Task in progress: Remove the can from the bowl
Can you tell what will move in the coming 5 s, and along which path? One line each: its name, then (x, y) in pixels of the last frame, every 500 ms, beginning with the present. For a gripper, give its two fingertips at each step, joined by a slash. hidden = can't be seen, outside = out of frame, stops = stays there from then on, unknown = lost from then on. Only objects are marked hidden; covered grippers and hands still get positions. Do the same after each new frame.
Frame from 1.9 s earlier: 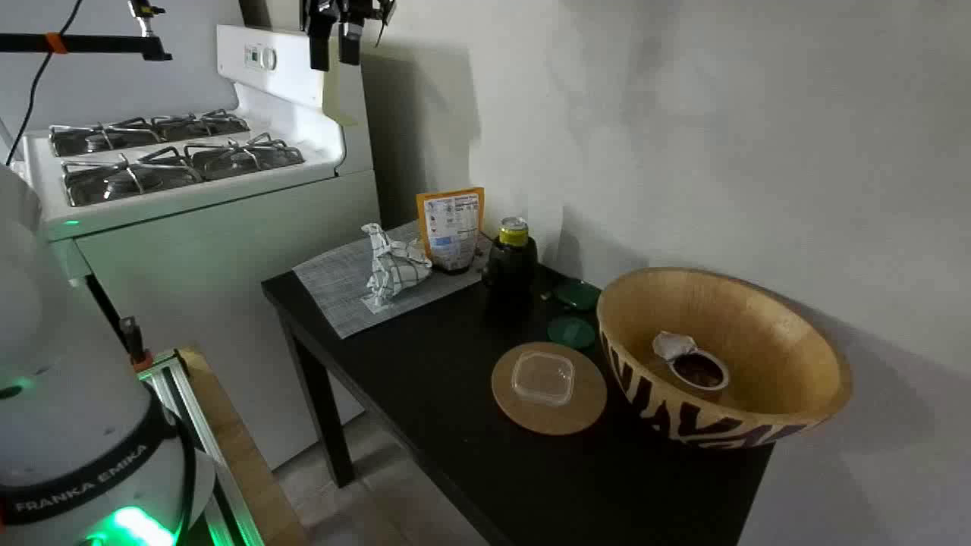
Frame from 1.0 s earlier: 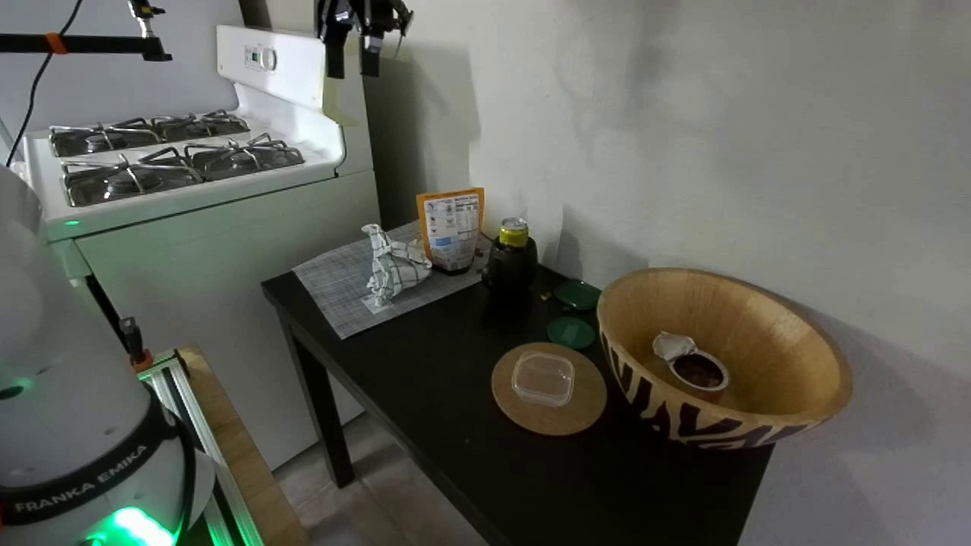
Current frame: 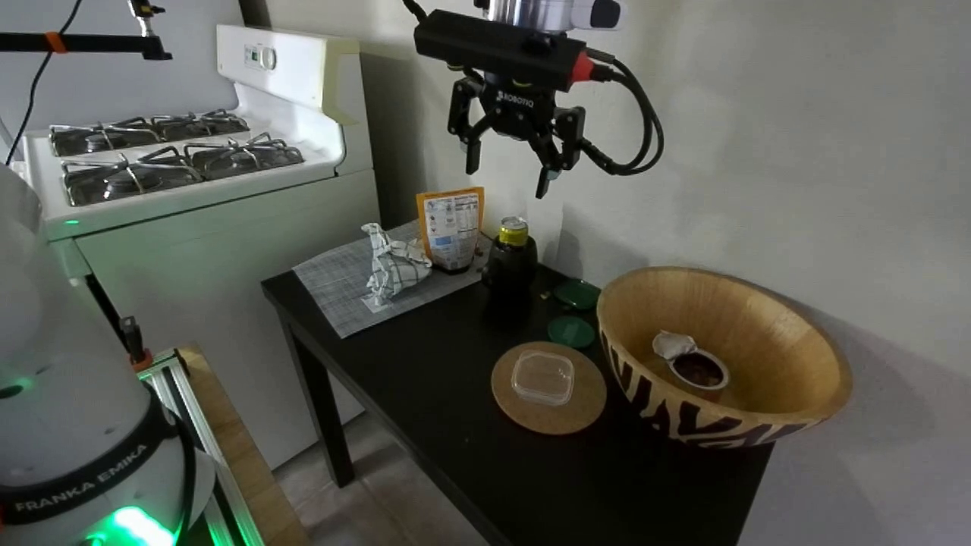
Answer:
gripper: (540, 197)/(476, 176) (559, 200)/(495, 180) (650, 276)/(578, 254) (750, 337)/(670, 314) (751, 330)/(676, 309) (694, 322)/(631, 307) (706, 371)/(640, 347) (713, 359)/(654, 342) (692, 369)/(648, 357) (689, 372)/(652, 364) (681, 369)/(656, 363)

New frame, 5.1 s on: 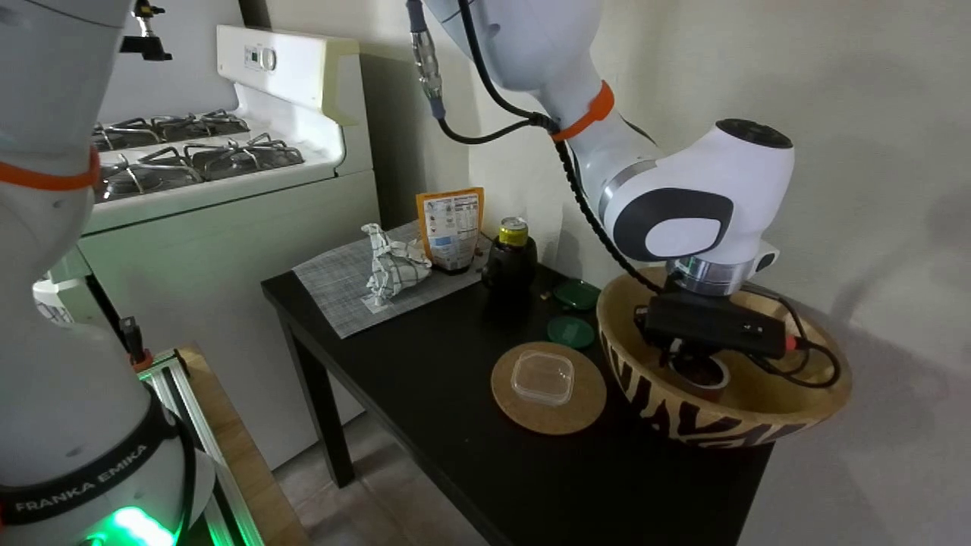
open orange can: (693, 379) (707, 360) (721, 340) (727, 275) (636, 188) (538, 187) (519, 220) (507, 256) (495, 291) (504, 297) (514, 303)
gripper: (675, 367)/(661, 364) (677, 367)/(669, 366) (701, 338)/(693, 336) (699, 262)/(689, 263) (602, 157)/(594, 159) (513, 172)/(507, 174) (481, 213)/(475, 214) (475, 229)/(469, 229) (478, 273)/(472, 273) (488, 301)/(482, 300) (505, 297)/(499, 296)

